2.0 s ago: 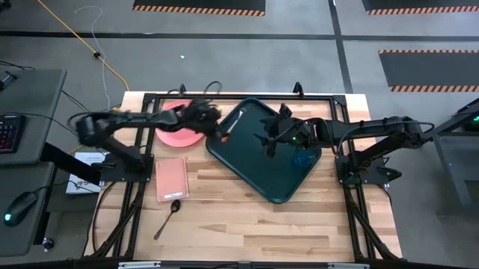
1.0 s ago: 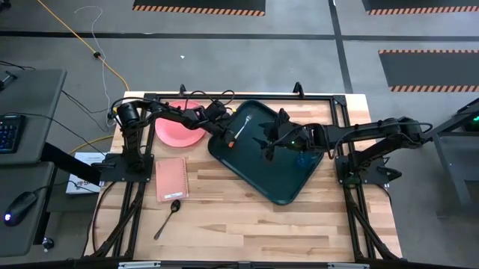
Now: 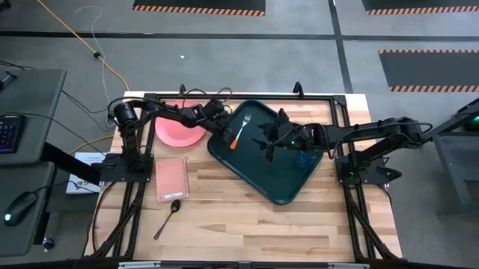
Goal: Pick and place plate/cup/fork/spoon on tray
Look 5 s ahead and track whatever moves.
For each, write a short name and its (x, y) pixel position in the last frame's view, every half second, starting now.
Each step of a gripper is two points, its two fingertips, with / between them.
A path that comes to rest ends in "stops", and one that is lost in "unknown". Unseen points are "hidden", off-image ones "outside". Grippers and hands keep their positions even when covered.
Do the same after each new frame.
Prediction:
robot's left gripper: (232, 136)/(235, 138) (232, 117)/(233, 119) (213, 140)/(213, 140) (204, 145)/(204, 145) (206, 138)/(206, 138) (201, 127)/(201, 127) (199, 133)/(199, 133) (203, 136)/(203, 136) stops
robot's right gripper: (253, 139)/(258, 128) (251, 137)/(256, 126) (251, 136)/(256, 124) (250, 138)/(255, 126) (243, 131)/(249, 121) (240, 135)/(241, 134) (240, 139)/(240, 139) (239, 142)/(239, 142) (236, 140)/(236, 140) stops

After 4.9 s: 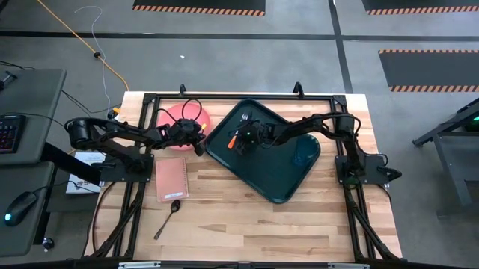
robot's right gripper: (236, 137)/(236, 137) (234, 138)/(234, 138) (230, 144)/(230, 144) (230, 149)/(230, 149) (229, 149)/(229, 149) (230, 149)/(230, 149) (231, 148)/(231, 148) (229, 147)/(229, 147) (231, 147)/(231, 147) (228, 146)/(228, 146) (238, 134)/(238, 134)

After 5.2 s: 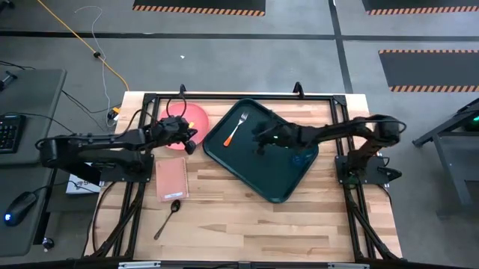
pink plate: (183, 126) (183, 127) (187, 125) (193, 121) (199, 117) (221, 136) (246, 145) (259, 150) (261, 152) stops
robot's left gripper: (197, 131)/(197, 131) (189, 141)/(193, 149) (187, 136)/(191, 145) (187, 129)/(188, 132) (201, 124)/(201, 125) (215, 152)/(215, 152) (241, 163)/(241, 163) (255, 164)/(255, 165) (257, 165)/(255, 169) (259, 166)/(256, 176) (257, 159)/(254, 171)
robot's right gripper: (249, 132)/(249, 132) (258, 130)/(258, 130) (257, 130)/(257, 130) (257, 130)/(257, 130) (257, 128)/(257, 128) (270, 118)/(270, 118) (280, 123)/(280, 123) stops

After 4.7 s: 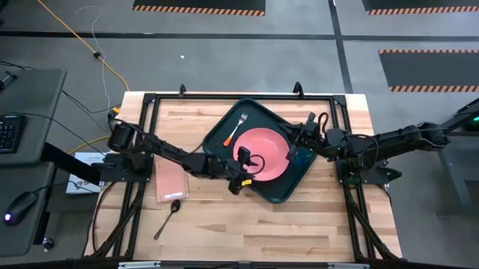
black spoon: (168, 217) (168, 217) (168, 217) (168, 217) (169, 217) (170, 217) (186, 195) (215, 147) (228, 121) stops
robot's left gripper: (258, 164)/(254, 175) (245, 158)/(243, 170) (198, 181)/(199, 192) (159, 217)/(165, 224) (166, 210)/(172, 217) (167, 216)/(168, 217) (187, 200)/(187, 200) (217, 133)/(217, 134) (232, 118)/(232, 118) (231, 116)/(231, 116) (229, 121)/(229, 121)

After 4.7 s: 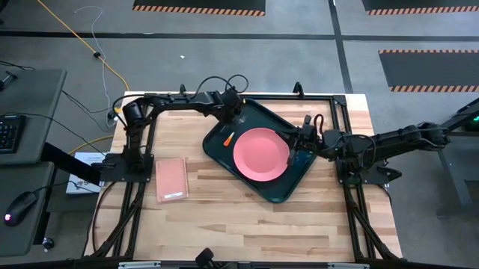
robot's left gripper: (230, 118)/(230, 118) (229, 120)/(230, 121) (230, 119)/(232, 121) (229, 98)/(233, 103) (206, 143)/(206, 143) (183, 136)/(183, 136) stops

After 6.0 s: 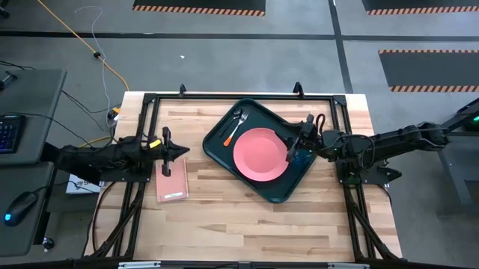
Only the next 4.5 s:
robot's right gripper: (275, 132)/(279, 125) (280, 132)/(284, 124) (303, 134)/(304, 133) (308, 139)/(308, 139) (304, 149)/(304, 149) (301, 156)/(301, 156) stops

